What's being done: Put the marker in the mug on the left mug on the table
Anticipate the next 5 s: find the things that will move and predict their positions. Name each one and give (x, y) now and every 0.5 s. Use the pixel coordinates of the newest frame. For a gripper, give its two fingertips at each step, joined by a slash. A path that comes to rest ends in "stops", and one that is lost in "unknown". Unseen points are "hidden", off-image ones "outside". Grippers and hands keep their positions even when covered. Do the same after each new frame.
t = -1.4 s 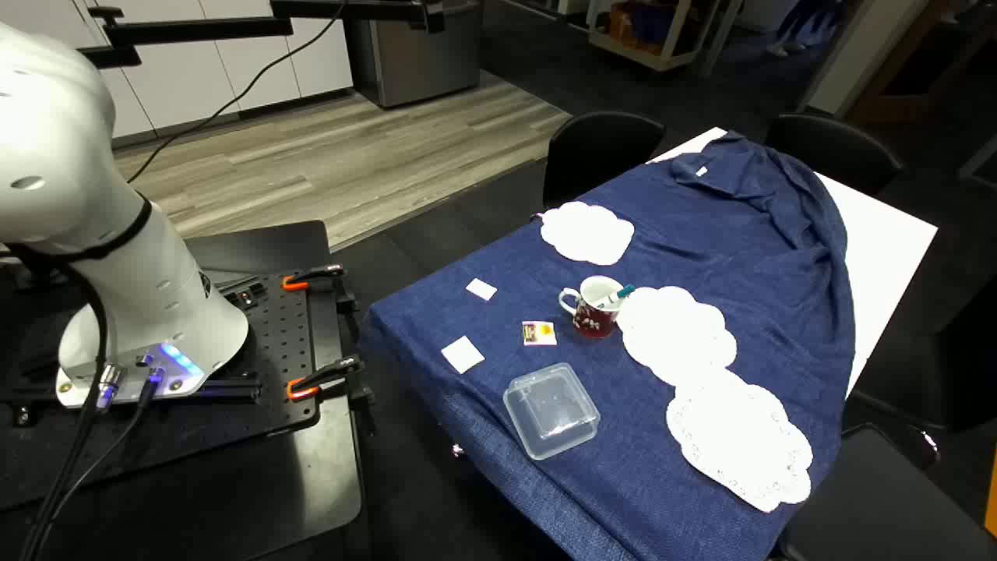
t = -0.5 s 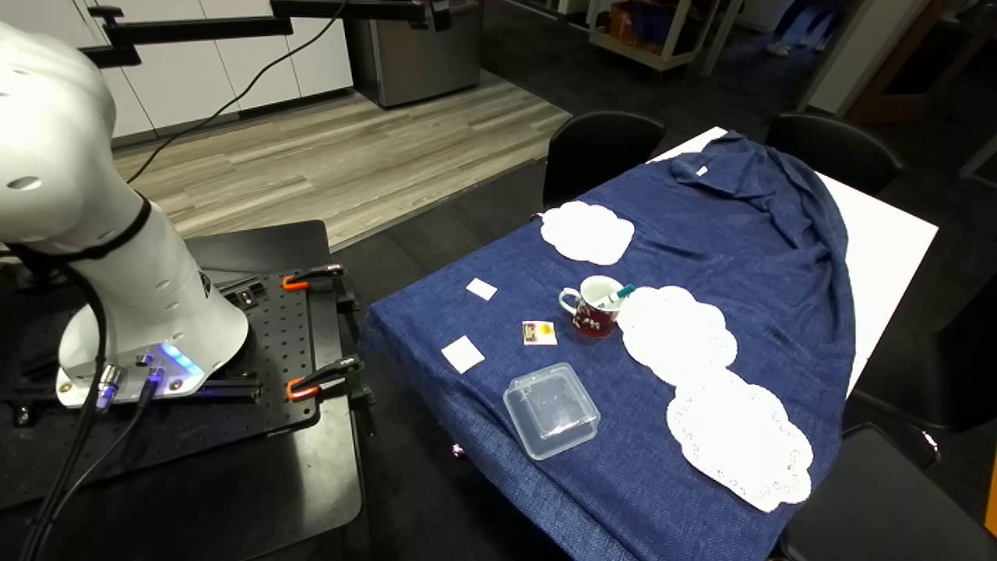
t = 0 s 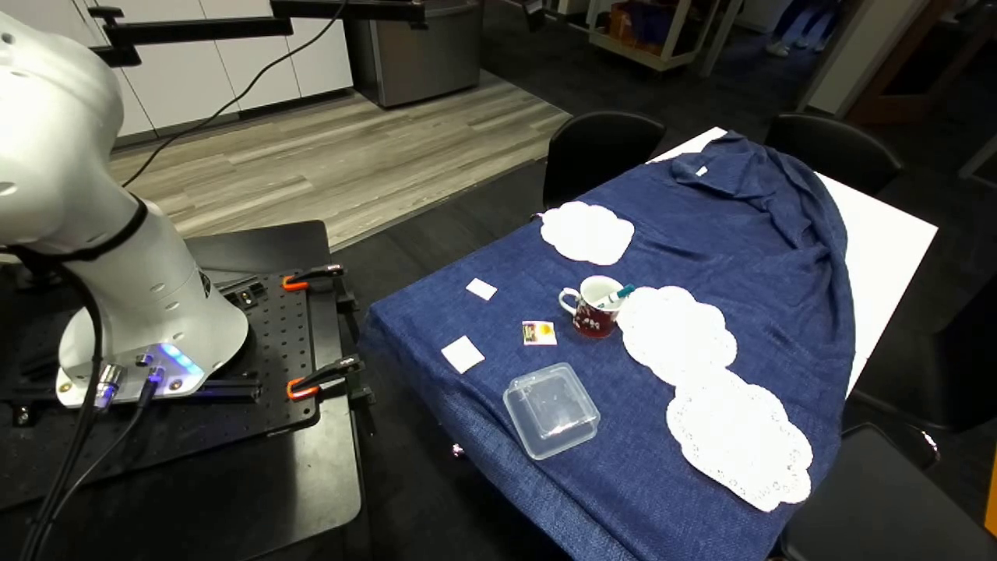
gripper: (540, 24)/outside (588, 107)/(570, 78) (596, 187)/(585, 157) (587, 250)/(581, 218) (588, 258)/(582, 226) (593, 268)/(579, 240) (606, 282)/(590, 253) (602, 292)/(593, 274) (600, 299)/(593, 282) stops

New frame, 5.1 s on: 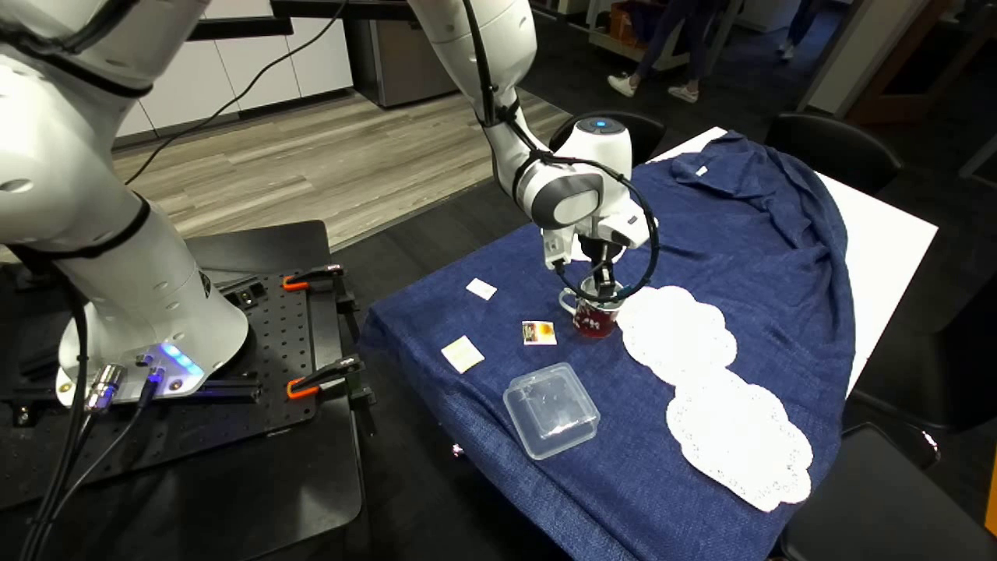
green marker: (611, 299) (611, 299) (611, 298) (615, 293) (610, 266) (584, 251) (551, 240) (527, 242) (523, 270) (531, 273) (531, 273)
gripper: (605, 301)/(601, 287) (611, 304)/(607, 290) (612, 301)/(610, 295) (619, 299)/(617, 292) (624, 268)/(622, 262) (597, 219)/(594, 213) (556, 209)/(552, 205) (538, 236)/(534, 232) (533, 265)/(529, 260) (543, 269)/(528, 253) (557, 235)/(536, 215)

